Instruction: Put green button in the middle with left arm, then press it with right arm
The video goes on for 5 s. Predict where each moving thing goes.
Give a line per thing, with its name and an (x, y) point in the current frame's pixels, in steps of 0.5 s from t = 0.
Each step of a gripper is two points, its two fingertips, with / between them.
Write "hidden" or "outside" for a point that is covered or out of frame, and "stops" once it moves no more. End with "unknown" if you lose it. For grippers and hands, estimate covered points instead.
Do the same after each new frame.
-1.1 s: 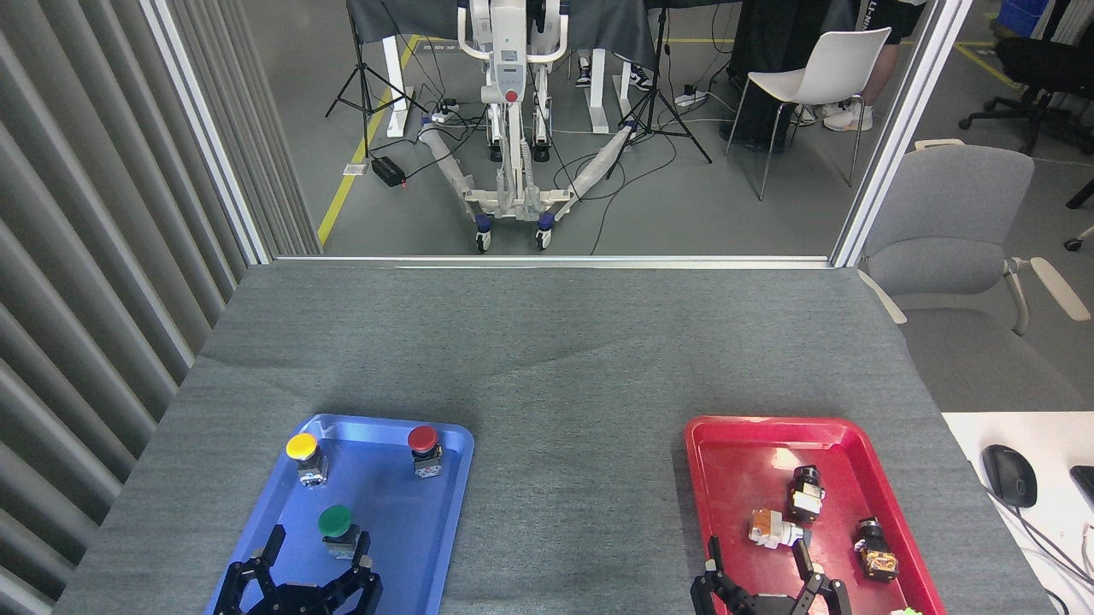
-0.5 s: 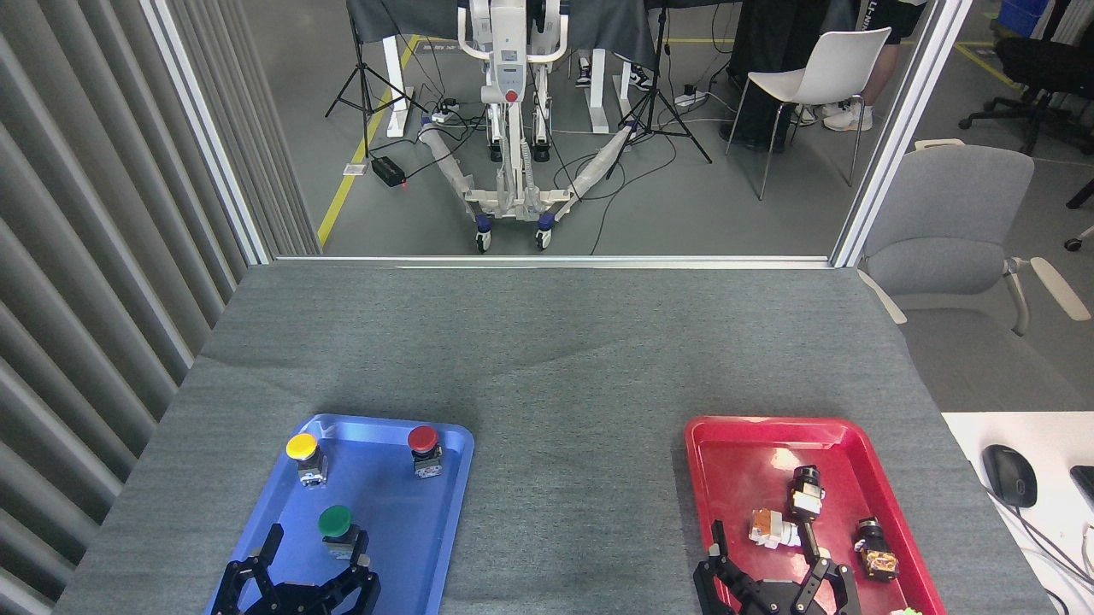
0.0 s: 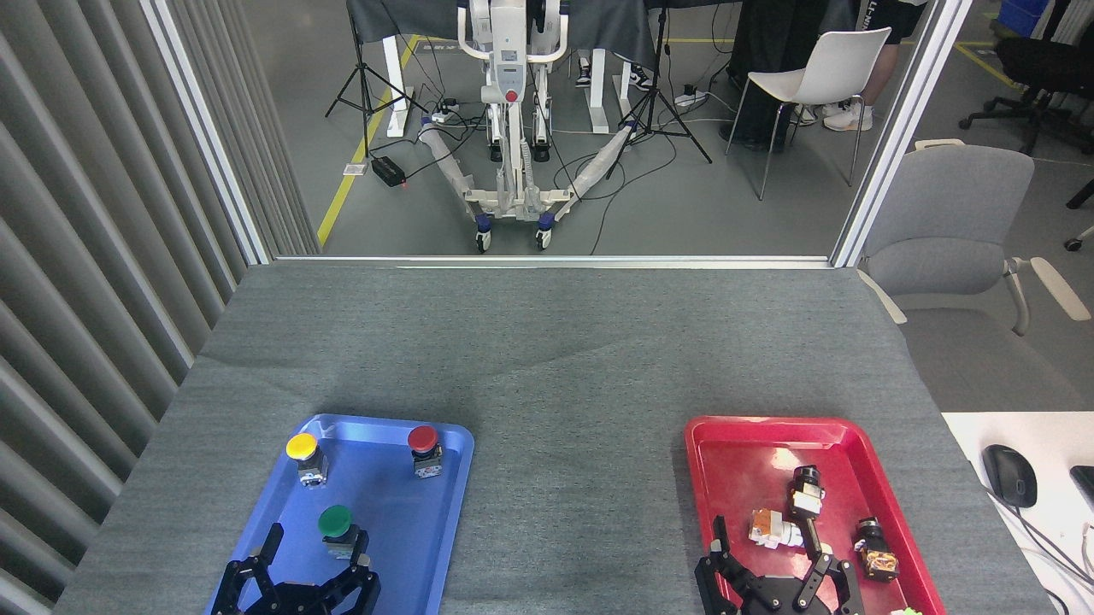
green push button: (338, 531) (338, 531) (338, 531) (338, 531) (338, 531) (338, 531) (336, 531) (340, 529) (403, 511) (554, 491) (572, 505)
robot's left gripper: (279, 521)/(358, 526) (279, 521)/(358, 525) (278, 521)/(357, 525) (278, 521)/(357, 526) (277, 524)/(356, 528) (290, 542)/(364, 544) (300, 530)/(362, 530) (328, 520)/(344, 519) (413, 482)/(415, 483) (563, 480)/(565, 482) (569, 486)/(584, 502)

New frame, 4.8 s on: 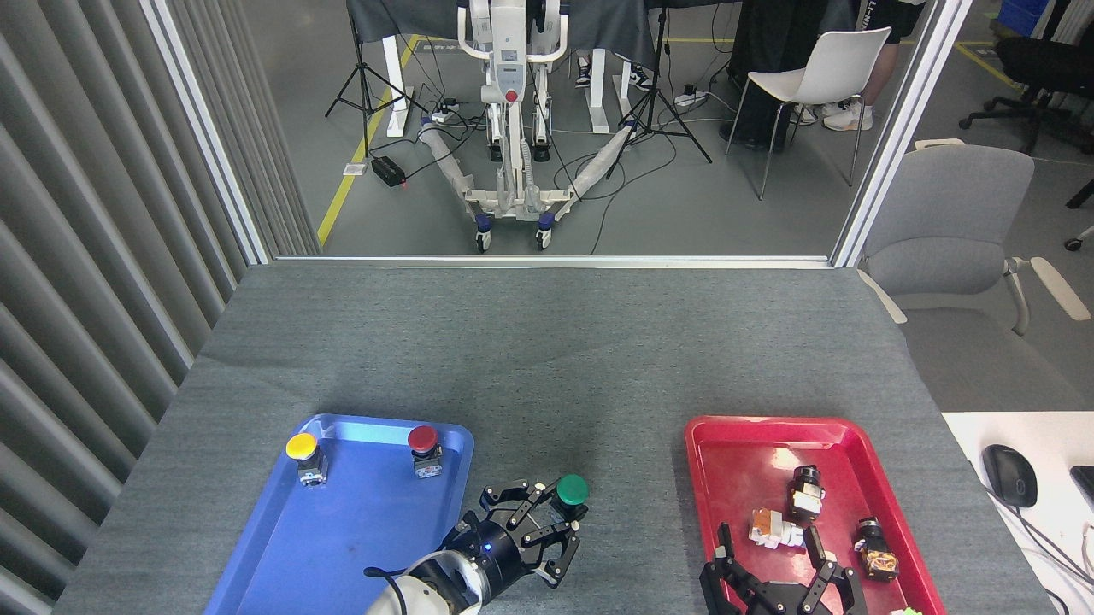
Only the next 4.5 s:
robot's left gripper: (571, 486)/(575, 490) (558, 480)/(599, 524) (558, 455)/(609, 502) (320, 488)/(396, 497) (271, 523)/(350, 524) (265, 525)/(344, 525) (265, 526)/(345, 525) (265, 526)/(344, 525) (251, 520)/(330, 514) (243, 520)/(322, 510)
robot's right gripper: (807, 528)/(727, 526) (807, 531)/(727, 528) (804, 530)/(726, 527) (707, 497)/(699, 498) (604, 485)/(604, 485) (575, 503)/(575, 503) (654, 466)/(582, 473) (744, 518)/(668, 520) (772, 539)/(693, 540) (765, 543)/(686, 546)

